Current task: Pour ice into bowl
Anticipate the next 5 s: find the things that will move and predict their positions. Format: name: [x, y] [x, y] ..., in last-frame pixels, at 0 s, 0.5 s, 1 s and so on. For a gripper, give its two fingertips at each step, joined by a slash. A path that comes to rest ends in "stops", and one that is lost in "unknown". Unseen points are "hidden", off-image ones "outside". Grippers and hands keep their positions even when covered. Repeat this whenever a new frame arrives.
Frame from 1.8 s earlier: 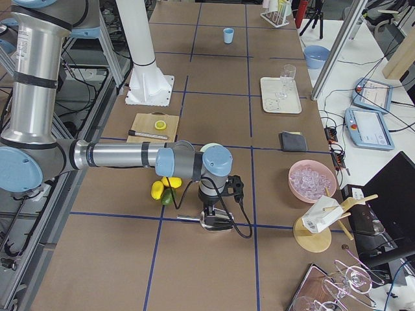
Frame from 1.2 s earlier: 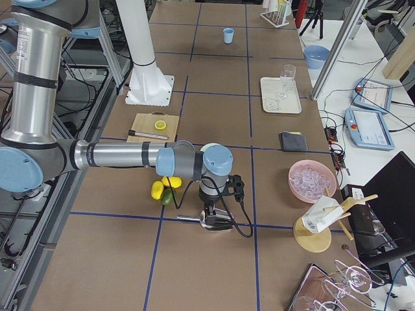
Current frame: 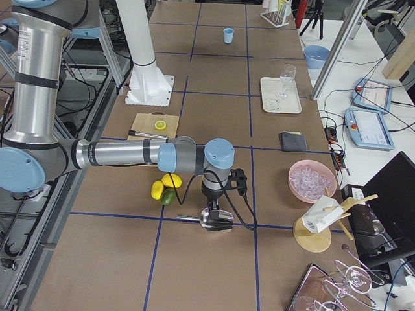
pale green bowl: [212, 154] [212, 154] [212, 154] [213, 155] [214, 156] [215, 156] [219, 136] [223, 115] [226, 98] [226, 89] [226, 81]
robot's right gripper: [209, 193]/[212, 215] [221, 175]/[228, 195] [219, 152]/[226, 171] [216, 154]/[220, 170] [214, 161]/[217, 176] [215, 162]/[217, 168] [217, 158]/[217, 158] [223, 130]/[223, 131] [223, 102]/[223, 102] [225, 89]/[225, 90] [226, 86]/[226, 86]

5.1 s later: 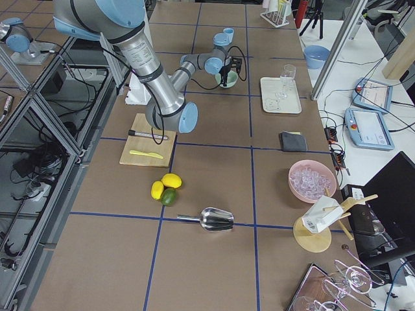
robot's left gripper: outside outside outside outside outside outside [251, 7]/[246, 13] [237, 15]/[234, 21] [229, 20]/[228, 26] [225, 23]/[225, 30] [225, 29]/[224, 35]
robot's right gripper: [225, 86]/[225, 86] [226, 87]/[225, 90] [232, 78]/[231, 89] [242, 90]/[246, 102] [247, 136]/[258, 151] [233, 167]/[244, 185] [225, 172]/[234, 191] [223, 174]/[232, 193] [218, 175]/[227, 194] stops

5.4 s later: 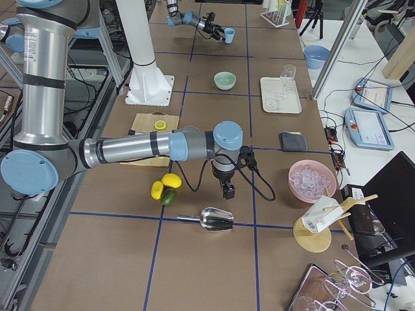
light blue cup: [228, 36] [228, 36] [228, 36] [229, 36] [229, 36] [231, 36] [234, 36] [237, 38] [234, 46] [230, 54] [229, 60]
robot's left gripper: [226, 33]/[225, 40] [226, 33]/[226, 41] [227, 33]/[227, 40] [229, 35]/[229, 42] [231, 35]/[231, 42] [232, 38]/[231, 43] [237, 34]/[234, 41] [243, 39]/[239, 46] [247, 47]/[242, 55] [238, 54]/[233, 63] [236, 58]/[231, 67]
robot's right gripper: [217, 176]/[226, 196] [218, 176]/[227, 195] [219, 175]/[228, 195] [220, 175]/[228, 195] [220, 175]/[229, 195] [221, 175]/[230, 194] [221, 175]/[229, 195] [220, 183]/[225, 204] [214, 193]/[217, 215] [212, 196]/[215, 218] [212, 197]/[214, 220]

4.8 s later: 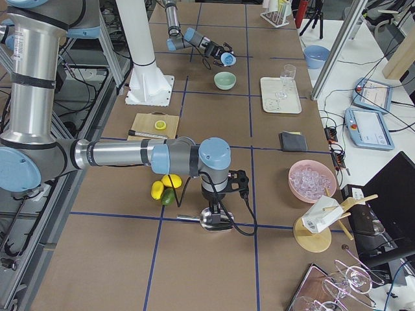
light blue cup: [228, 59] [229, 61] [230, 63] [230, 63] [230, 63] [231, 62] [233, 59] [235, 54] [238, 48] [240, 41] [241, 35]
robot's left gripper: [236, 58]/[230, 66] [237, 57]/[233, 65] [237, 59]/[234, 66] [237, 60]/[234, 65] [237, 61]/[235, 64] [237, 61]/[235, 63] [239, 54]/[236, 60] [245, 53]/[241, 61] [252, 48]/[246, 56] [249, 41]/[243, 49] [243, 37]/[240, 43]
robot's right gripper: [212, 197]/[215, 219] [212, 197]/[214, 220] [211, 198]/[212, 221] [210, 199]/[211, 222] [209, 200]/[210, 223] [208, 200]/[210, 223] stops

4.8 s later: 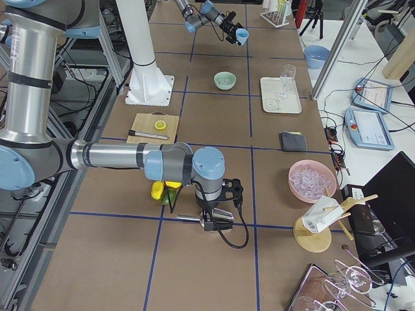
light blue cup: [242, 36] [239, 31] [236, 27] [233, 29] [229, 32] [228, 33] stops
robot's left gripper: [245, 38]/[241, 45] [242, 30]/[240, 36] [238, 29]/[238, 34] [234, 34]/[233, 39] [232, 33]/[231, 39] [230, 35]/[229, 40] [230, 34]/[228, 41] [230, 32]/[229, 39] [231, 28]/[230, 35] [232, 26]/[230, 33] [234, 26]/[230, 34]

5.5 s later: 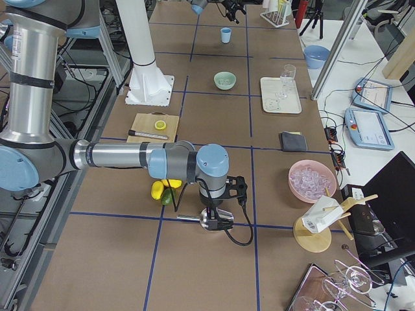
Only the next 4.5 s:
robot's left gripper: [245, 14]/[239, 23] outside/[246, 7] outside outside stops
robot's right gripper: [211, 201]/[212, 224] [213, 199]/[214, 222] [215, 190]/[218, 213] [225, 166]/[232, 187] [233, 123]/[238, 141] [231, 92]/[233, 106] [229, 75]/[229, 88] [229, 78]/[228, 88] [227, 82]/[226, 91] [226, 88]/[226, 88]

